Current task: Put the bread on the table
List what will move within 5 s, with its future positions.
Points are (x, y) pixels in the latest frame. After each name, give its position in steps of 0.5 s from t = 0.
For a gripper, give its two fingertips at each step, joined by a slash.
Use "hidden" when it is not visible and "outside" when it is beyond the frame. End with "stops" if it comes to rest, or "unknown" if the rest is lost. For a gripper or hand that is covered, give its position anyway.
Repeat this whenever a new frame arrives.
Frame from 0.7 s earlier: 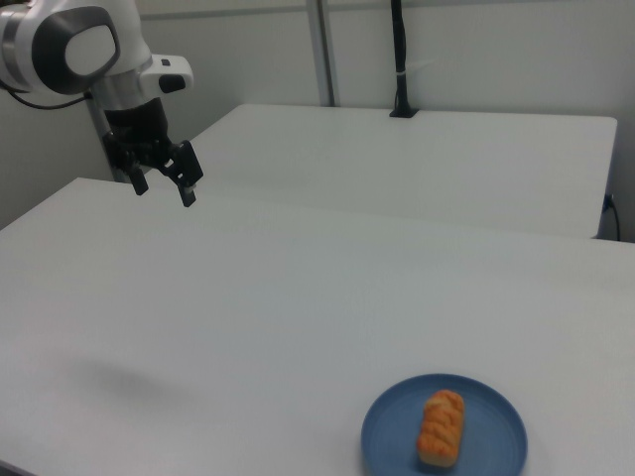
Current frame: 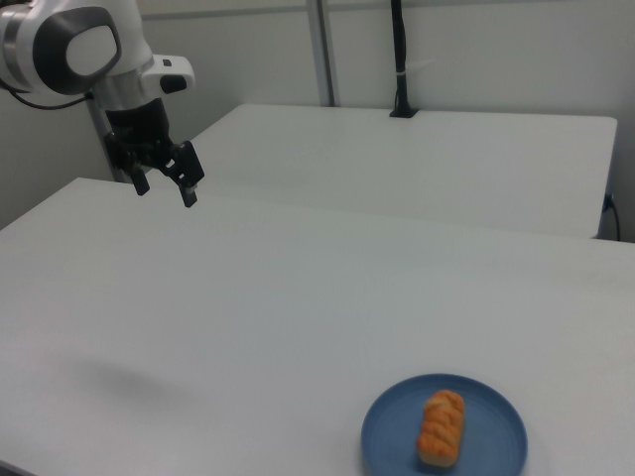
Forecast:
golden bread loaf: (440, 428) (440, 428) (440, 428) (440, 428) (440, 428) (440, 428) (440, 428) (439, 425) (437, 420) (435, 416) (450, 366)
gripper: (190, 203)/(147, 193) (197, 205)/(152, 196) (231, 225)/(176, 224) (299, 244)/(238, 244) (410, 296)/(346, 294) (444, 371)/(381, 364) (472, 414)/(410, 407) (479, 439)/(418, 431) (458, 443)/(426, 438) (450, 432)/(420, 427) (449, 411)/(418, 406)

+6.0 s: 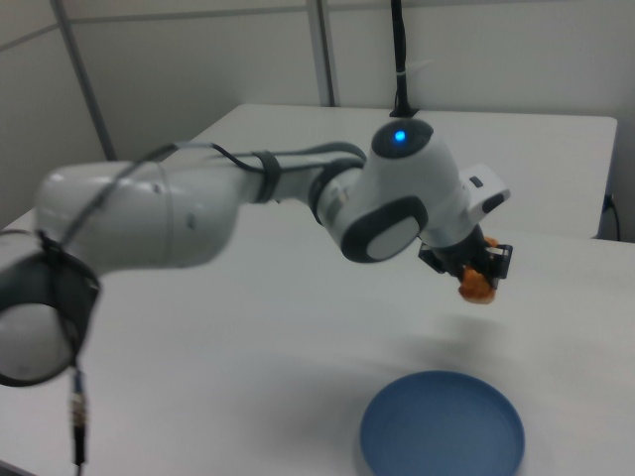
golden bread loaf: (480, 270) (486, 280) (492, 291) (495, 297) stops
gripper: (492, 286)/(466, 284) (518, 309)/(492, 305) (508, 306)/(479, 302) (518, 300)/(470, 294) (509, 245)/(456, 240) (407, 216)/(356, 192) (297, 198)/(256, 169) (195, 197)/(158, 177) (183, 211)/(143, 195) (210, 205)/(166, 195) (217, 204)/(170, 197)

